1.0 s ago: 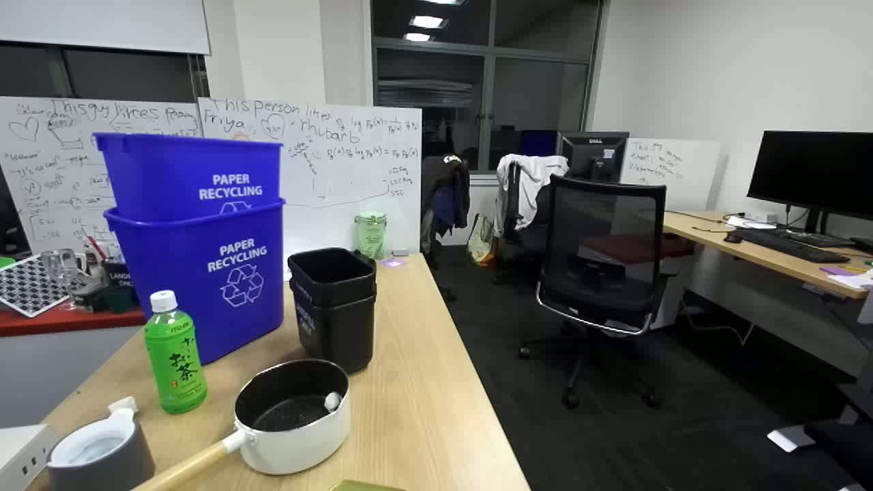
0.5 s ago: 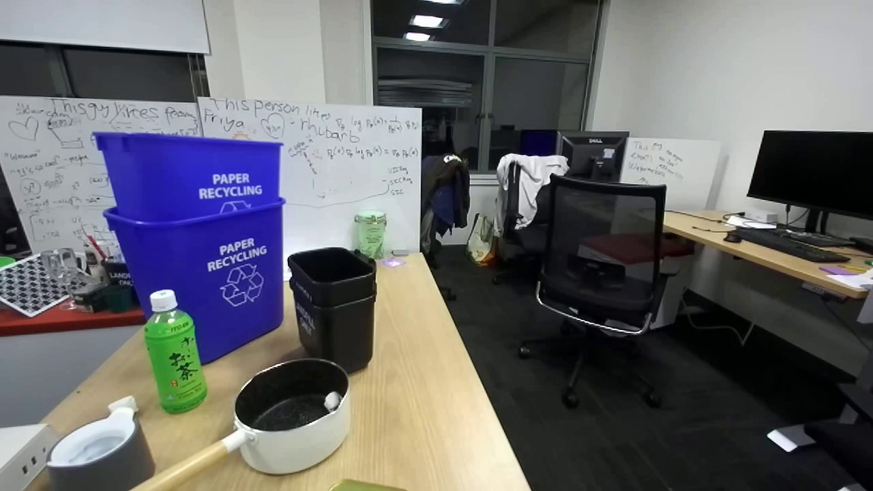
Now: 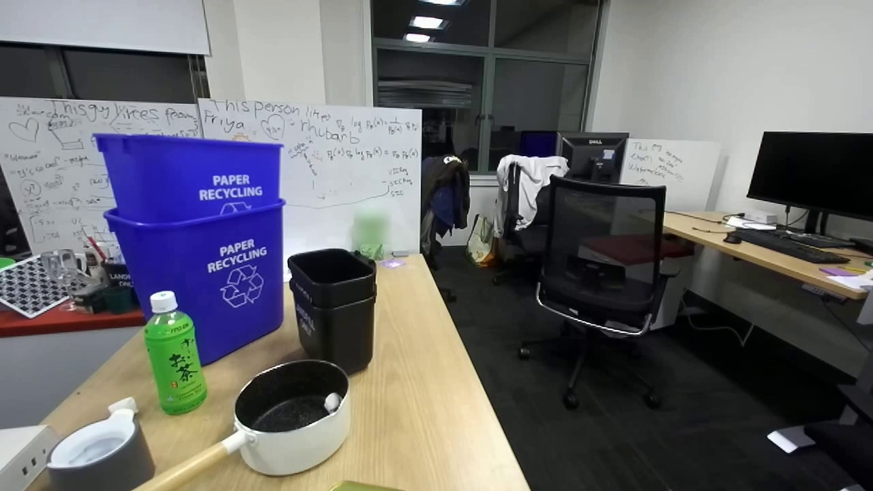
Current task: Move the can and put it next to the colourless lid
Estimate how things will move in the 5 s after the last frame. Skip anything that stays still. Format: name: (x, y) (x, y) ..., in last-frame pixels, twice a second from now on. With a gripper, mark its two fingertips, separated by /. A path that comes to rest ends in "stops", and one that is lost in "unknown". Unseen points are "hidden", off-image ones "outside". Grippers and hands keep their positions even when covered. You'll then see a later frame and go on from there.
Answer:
gripper: outside outside outside outside outside outside outside outside outside outside/(338, 463) outside/(389, 476)

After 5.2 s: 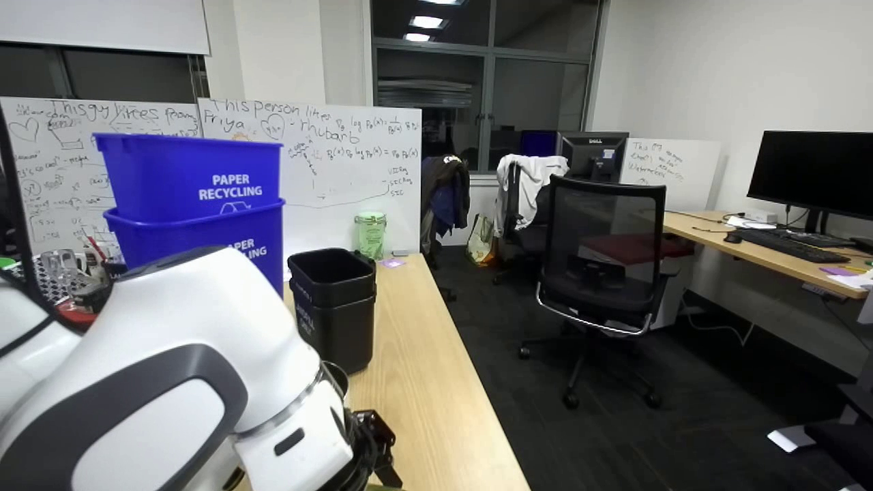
rectangular can with gold top: (367, 487) (367, 487) (367, 487) hidden hidden hidden (220, 460) hidden hidden hidden hidden
gripper: outside/(393, 490) outside outside outside outside outside/(293, 479) outside/(203, 451) outside outside outside outside

